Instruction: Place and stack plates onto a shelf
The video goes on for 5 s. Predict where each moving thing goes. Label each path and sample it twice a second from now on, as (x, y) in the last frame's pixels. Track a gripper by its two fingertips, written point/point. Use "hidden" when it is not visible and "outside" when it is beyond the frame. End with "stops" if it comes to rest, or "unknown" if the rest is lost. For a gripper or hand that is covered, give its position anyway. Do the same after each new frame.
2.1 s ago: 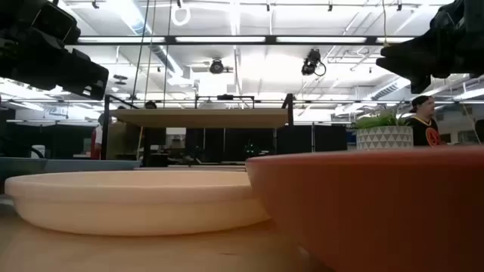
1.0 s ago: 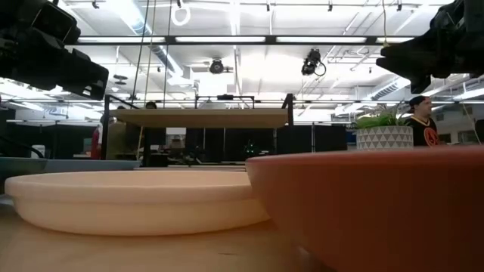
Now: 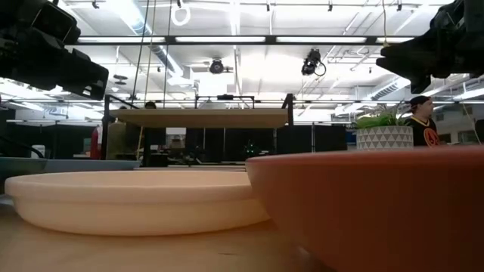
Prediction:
robot's left gripper: (103, 73)/(95, 69) (103, 73)/(95, 69) (103, 73)/(96, 69) (107, 49)/(100, 43) (109, 26)/(101, 19) (109, 23)/(101, 16) outside outside outside outside outside
robot's right gripper: (379, 55)/(375, 63) (379, 55)/(375, 64) (379, 55)/(375, 63) (379, 55)/(375, 63) (379, 55)/(375, 63) (379, 46)/(375, 56) (382, 30)/(377, 43) outside/(382, 10) outside/(353, 9) (320, 9)/(318, 22) (317, 26)/(315, 39)

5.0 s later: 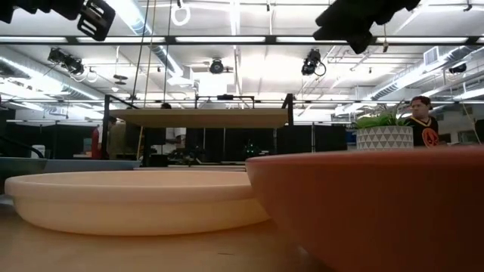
pale green plate: hidden hidden hidden hidden hidden hidden (392, 145) (345, 91) (280, 69) (245, 82) (245, 100)
robot's left gripper: outside (137, 33)/(125, 22) (140, 31)/(124, 16) (139, 33)/(123, 17) (133, 36)/(115, 18) (133, 36)/(115, 18) (134, 36)/(116, 19) (135, 36)/(118, 20) (141, 40)/(127, 25) (121, 51)/(108, 36) (122, 45)/(110, 30)
robot's right gripper: (317, 26)/(315, 39) (368, 126)/(368, 128) (406, 172)/(402, 169) (406, 174)/(403, 172) (414, 187)/(410, 183) (418, 186)/(417, 184) (401, 154)/(401, 153) (350, 81)/(350, 81) (285, 56)/(285, 56) (251, 84)/(251, 84) (259, 96)/(258, 96)

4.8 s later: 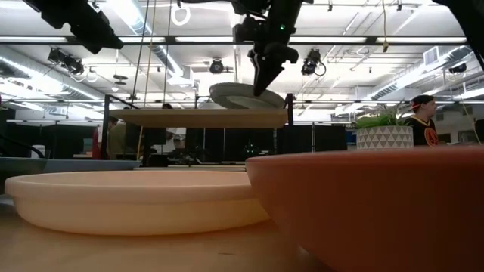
salmon orange plate: hidden hidden hidden hidden hidden hidden hidden hidden (276, 55) (245, 72) (244, 87)
robot's left gripper: (122, 46)/(109, 31) (123, 44)/(110, 29) (125, 46)/(112, 33) (125, 46)/(112, 33) (125, 46)/(112, 34) (125, 46)/(112, 33) (125, 46)/(112, 33) (126, 45)/(113, 32) (135, 34)/(124, 22) (134, 36)/(123, 23) (131, 41)/(121, 28)
robot's right gripper: (257, 95)/(256, 95) (262, 91)/(260, 89) (291, 55)/(288, 60) (341, 134)/(337, 134) (340, 167)/(338, 166) (338, 176)/(337, 175) (336, 175)/(336, 175) (322, 120)/(322, 120) (290, 60)/(290, 60) (257, 73)/(257, 73) (263, 94)/(264, 95)

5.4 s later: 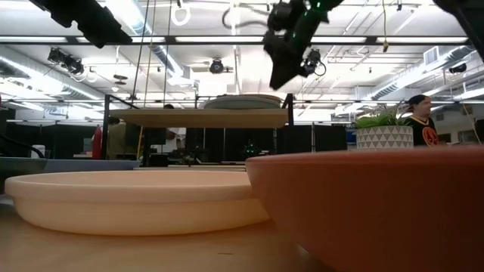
blue plate: (85, 171) (85, 171) (85, 171) (85, 171) (84, 164) (83, 132) (139, 61) (169, 66) (163, 86) (159, 95) (160, 98)
robot's left gripper: (130, 42)/(119, 30) (115, 56)/(101, 42) (97, 116)/(86, 109) (75, 163)/(65, 166) (54, 178)/(50, 179) (63, 122)/(63, 122) (143, 25)/(143, 25) (175, 54)/(175, 54) (156, 87)/(156, 87) (159, 86)/(158, 87) (171, 44)/(165, 38)
robot's right gripper: (270, 86)/(273, 88) (277, 55)/(279, 57) (291, 79)/(293, 81) (266, 72)/(268, 74) (271, 84)/(274, 86) (280, 92)/(282, 94) (290, 98)/(291, 100) stops

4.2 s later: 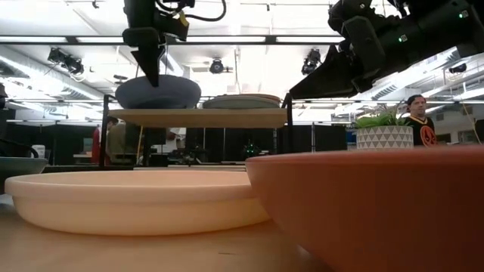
dark teal plate: (12, 171) (12, 171) (12, 171) (12, 171) (12, 171) (5, 144) (66, 109) (144, 71) (175, 70) (168, 85) (162, 91)
peach plate: (147, 202) (147, 202) (147, 202) (147, 202) (147, 202) (192, 197) (201, 196) stops
robot's left gripper: (156, 87)/(155, 87) (167, 72)/(166, 72) (130, 70)/(118, 62) (39, 139)/(14, 131) (23, 178)/outside outside (114, 58)/(114, 58) (157, 47)/(157, 47) (150, 72)/(150, 72) (144, 83)/(145, 83) (160, 48)/(165, 45)

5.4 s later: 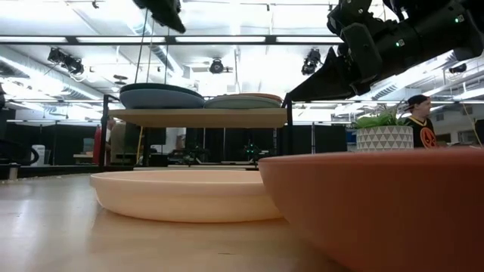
peach plate: (191, 175) (191, 175) (191, 175) (200, 116) (236, 60) (244, 82) (244, 95) stops
peach plate: (201, 196) (201, 196) (201, 196) (201, 196) (201, 196) (201, 196) (201, 196) (201, 196) (201, 196) (201, 196) (183, 190)
robot's left gripper: (184, 32)/(178, 25) (163, 127)/(151, 129) (155, 177)/(146, 180) (155, 119)/(155, 119) (224, 30)/(224, 30) (239, 79)/(238, 79) (239, 71)/(235, 73) (234, 43)/(228, 34) (154, 104)/(121, 96) (114, 152)/(66, 150) (95, 190)/(83, 192)

